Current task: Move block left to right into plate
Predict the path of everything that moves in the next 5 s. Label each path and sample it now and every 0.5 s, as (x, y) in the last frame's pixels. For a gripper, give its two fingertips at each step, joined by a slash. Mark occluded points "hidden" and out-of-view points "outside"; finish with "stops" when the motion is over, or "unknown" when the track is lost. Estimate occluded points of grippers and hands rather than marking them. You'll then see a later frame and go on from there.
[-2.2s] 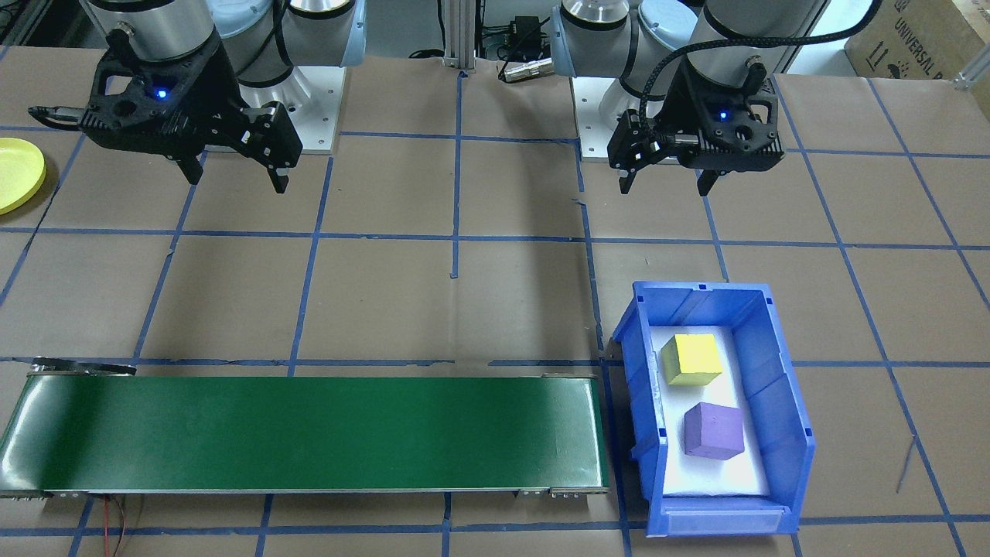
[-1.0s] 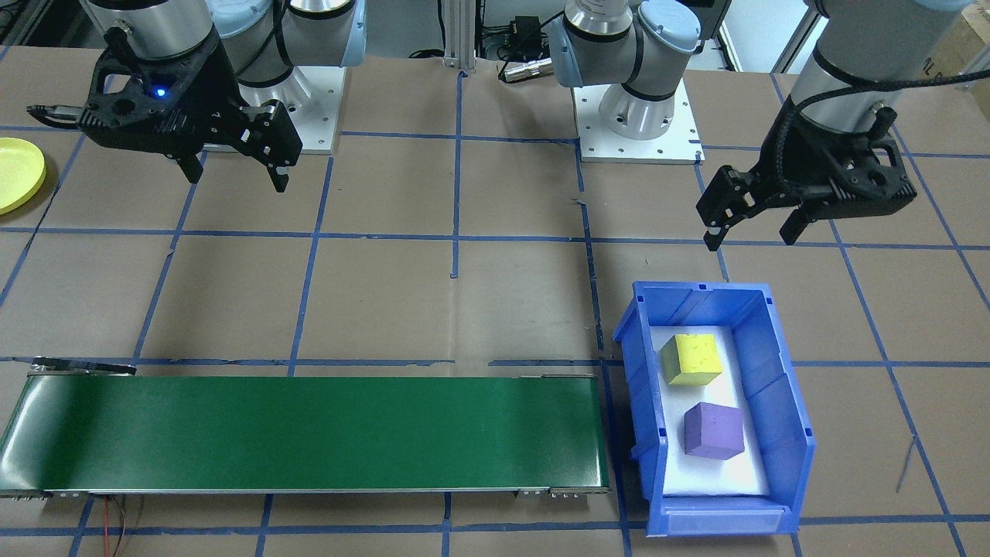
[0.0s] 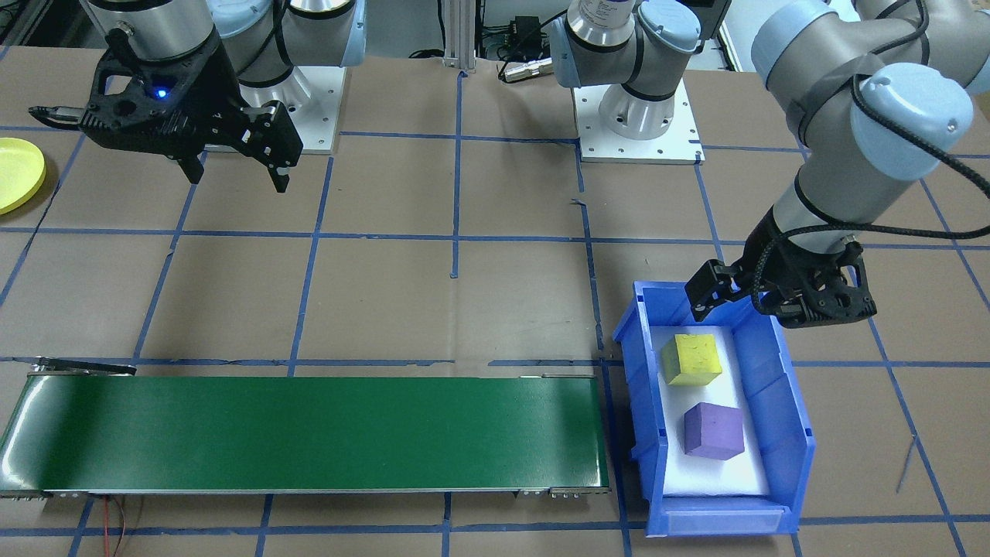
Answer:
yellow block: (693, 359) (693, 359) (693, 359) (693, 359) (693, 359) (693, 359) (702, 362) (665, 364) (602, 366) (550, 370) (544, 391)
right gripper: (698, 319)/(773, 316) (684, 334)/(755, 339) (670, 350)/(737, 363) (669, 355)/(730, 370) (671, 357)/(727, 373) (674, 360)/(723, 375) (688, 360)/(733, 373) (655, 359)/(698, 368) (596, 356)/(637, 364) (547, 357)/(588, 363) (551, 375)/(600, 378)

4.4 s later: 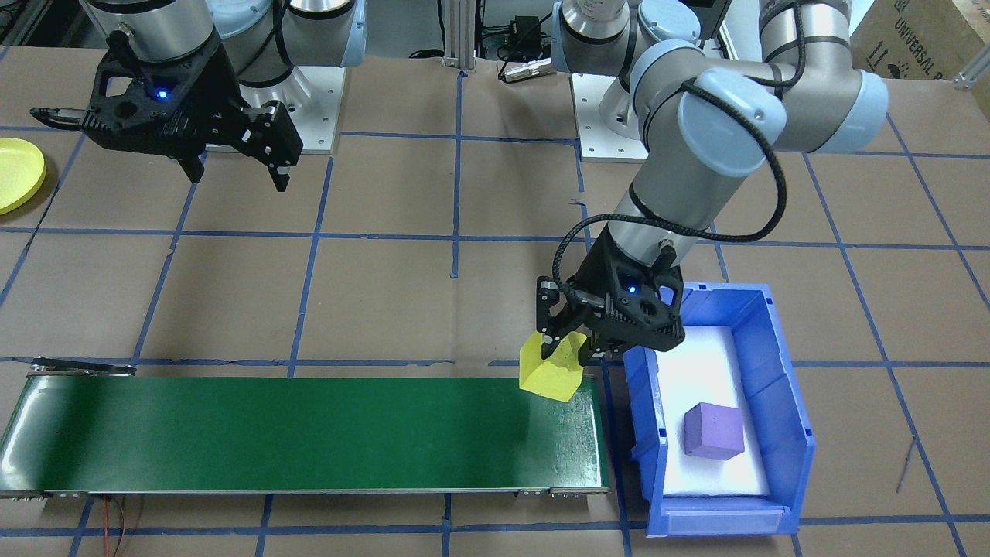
yellow block: (551, 367) (545, 387) (539, 408) (529, 424) (504, 424) (480, 424) (456, 424) (433, 424) (409, 424) (385, 424) (359, 424)
purple block: (713, 430) (713, 430) (713, 430) (713, 430) (713, 430) (713, 430) (713, 430) (713, 430) (727, 430) (732, 429) (680, 421)
left gripper: (198, 181)/(283, 190) (198, 181)/(283, 190) (198, 181)/(283, 190) (190, 183)/(276, 192) (159, 190)/(245, 201) (124, 212)/(213, 221) (78, 268)/(175, 266) (33, 325)/(138, 311) (12, 381)/(116, 357) (1, 426)/(108, 393) (6, 410)/(146, 380)
right gripper: (546, 354)/(586, 360) (550, 372)/(598, 376) (554, 390)/(610, 391) (575, 408)/(638, 407) (648, 427)/(715, 425) (697, 439)/(765, 439) (689, 437)/(752, 444) (682, 435)/(740, 448) (699, 436)/(756, 439) (708, 434)/(765, 426) (656, 424)/(720, 414)

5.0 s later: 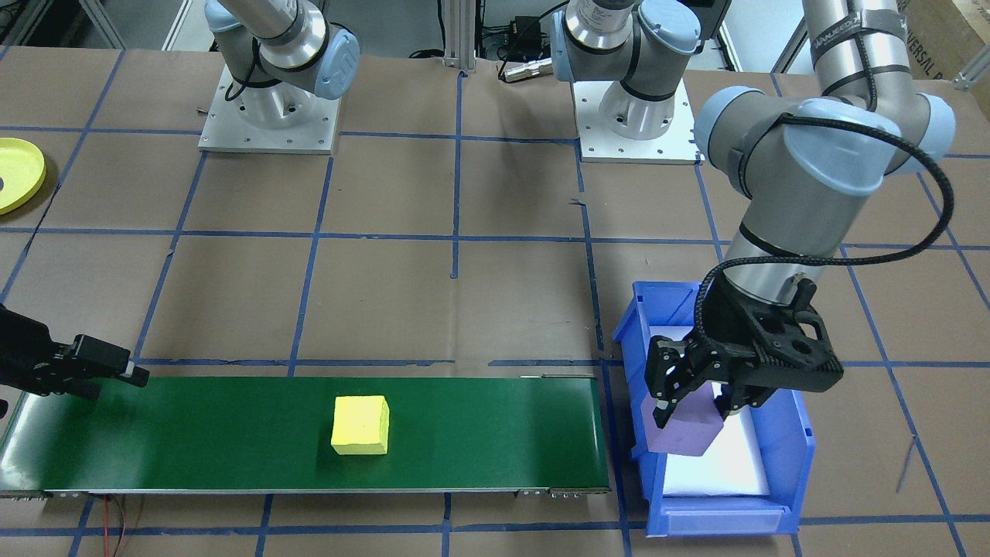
yellow block: (360, 424) (336, 424) (311, 424) (290, 424) (267, 424) (236, 424) (205, 424) (181, 424) (158, 424) (136, 425) (106, 417)
purple block: (682, 421) (644, 426) (606, 431) (581, 432) (562, 430) (534, 431) (506, 432) (483, 432) (461, 432) (435, 432) (407, 432)
left gripper: (6, 410)/(147, 379) (4, 417)/(137, 386) (1, 424)/(127, 393) (0, 427)/(122, 396) (0, 428)/(123, 396) (0, 429)/(124, 397) (0, 430)/(125, 398) (8, 435)/(139, 402) (16, 441)/(153, 406) (27, 446)/(162, 409) (32, 438)/(145, 401)
right gripper: (659, 424)/(722, 413) (622, 430)/(681, 419) (584, 435)/(640, 424) (560, 436)/(615, 426) (564, 399)/(623, 391) (588, 318)/(657, 313) (612, 236)/(691, 234) (638, 231)/(716, 227) (665, 232)/(741, 225) (679, 232)/(755, 224) (679, 232)/(754, 224)

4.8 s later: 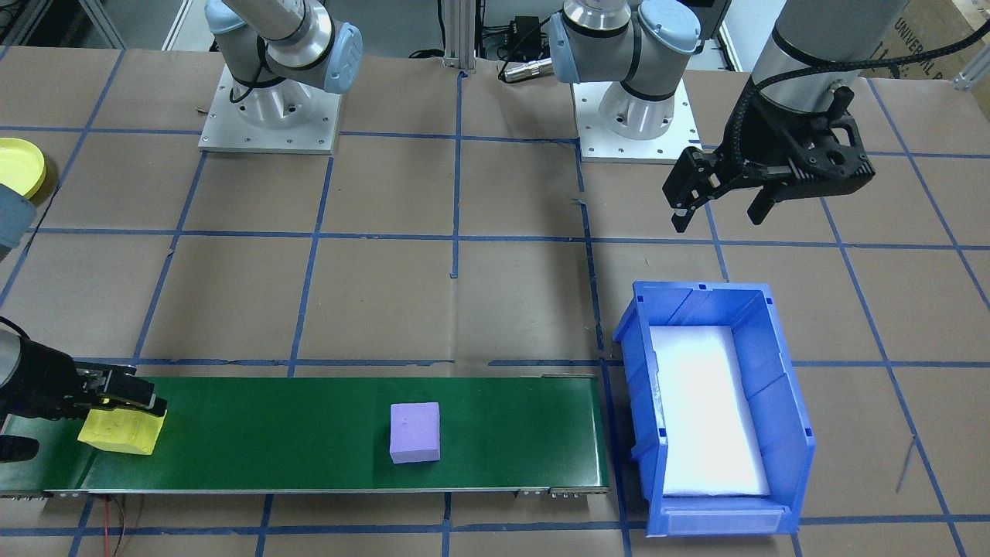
yellow block: (122, 425) (75, 401) (27, 377) hidden hidden hidden hidden hidden hidden hidden hidden
purple block: (415, 432) (392, 432) (370, 432) (344, 432) (316, 432) (290, 432) (264, 432) (239, 432) (213, 432) (188, 432) (165, 432)
left gripper: (37, 449)/(164, 410) (22, 418)/(110, 384) (7, 388)/(56, 358) outside outside outside outside outside outside (0, 364)/(16, 337) (0, 414)/(73, 383)

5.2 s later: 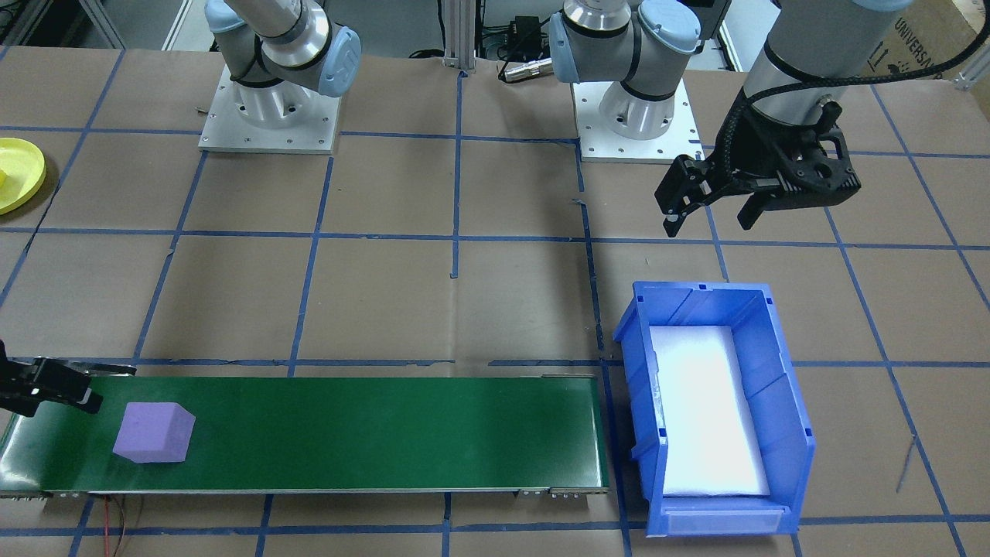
purple block: (155, 432) (135, 432) (115, 433) hidden hidden hidden hidden hidden hidden hidden hidden
left gripper: (0, 438)/(101, 405) (9, 450)/(119, 415) (17, 463)/(138, 425) outside outside outside outside outside outside outside outside
right gripper: (671, 237)/(744, 229) (671, 235)/(745, 228) (670, 233)/(745, 227) (672, 224)/(747, 218) (675, 209)/(751, 203) (679, 194)/(755, 188) (679, 170)/(756, 164) (679, 149)/(756, 143) (674, 158)/(750, 152) (673, 183)/(747, 175) (669, 204)/(744, 197)

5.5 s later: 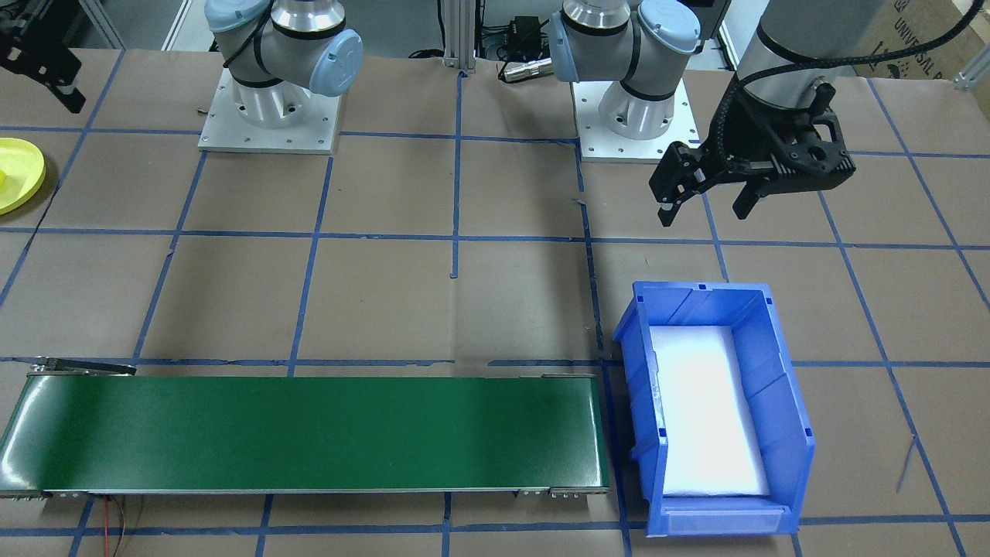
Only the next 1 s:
left gripper: (0, 105)/(77, 111) (45, 111)/(129, 111) (145, 146)/(232, 142)
right gripper: (665, 226)/(741, 218) (633, 219)/(710, 215) (622, 215)/(700, 214)

